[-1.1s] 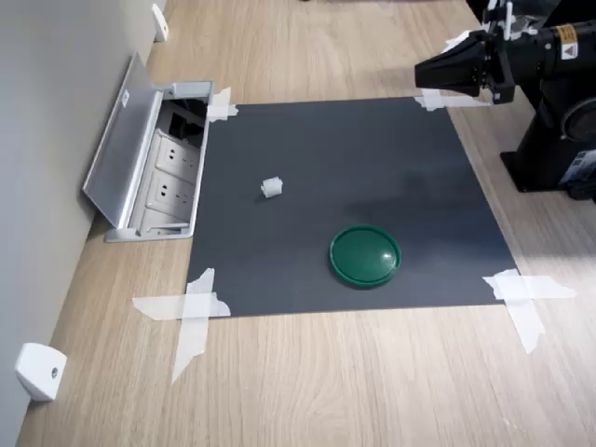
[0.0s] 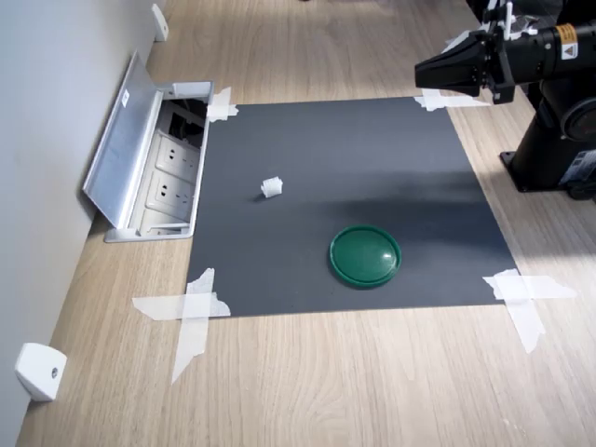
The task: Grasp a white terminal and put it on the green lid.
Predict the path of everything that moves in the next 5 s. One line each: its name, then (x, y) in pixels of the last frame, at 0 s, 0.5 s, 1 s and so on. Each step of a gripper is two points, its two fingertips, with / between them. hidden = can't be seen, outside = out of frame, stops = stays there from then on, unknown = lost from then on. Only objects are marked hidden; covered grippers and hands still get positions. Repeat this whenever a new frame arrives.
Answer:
gripper: (418, 79)/(418, 79) (417, 105)/(417, 105) (392, 65)/(392, 65) (331, 56)/(331, 56) (302, 100)/(296, 90) (291, 145)/(275, 114) (276, 187)/(263, 157) (248, 198)/(234, 164) (256, 207)/(242, 174) (255, 197)/(241, 164) (285, 190)/(269, 158)

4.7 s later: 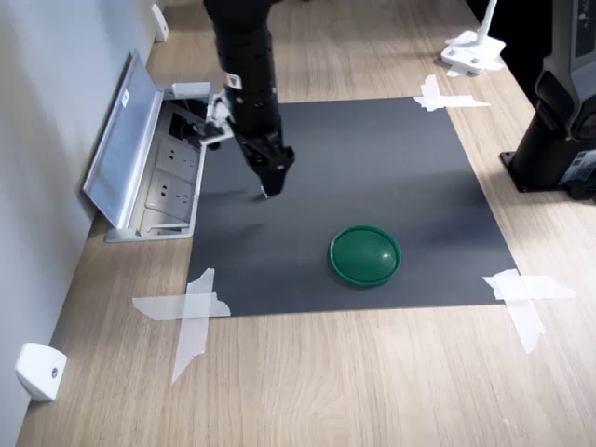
white terminal: (272, 187) (272, 187) (272, 187) (272, 187) (286, 194) (319, 211) (362, 232) (365, 238) (368, 243) stops
gripper: (271, 193)/(255, 160) (280, 181)/(267, 149) (282, 196)/(267, 164) (284, 204)/(270, 178) (275, 193)/(273, 189) (320, 210)/(315, 206) (369, 232)/(363, 228) (371, 241)/(363, 235) (386, 252)/(348, 224) (331, 146)/(327, 142) outside

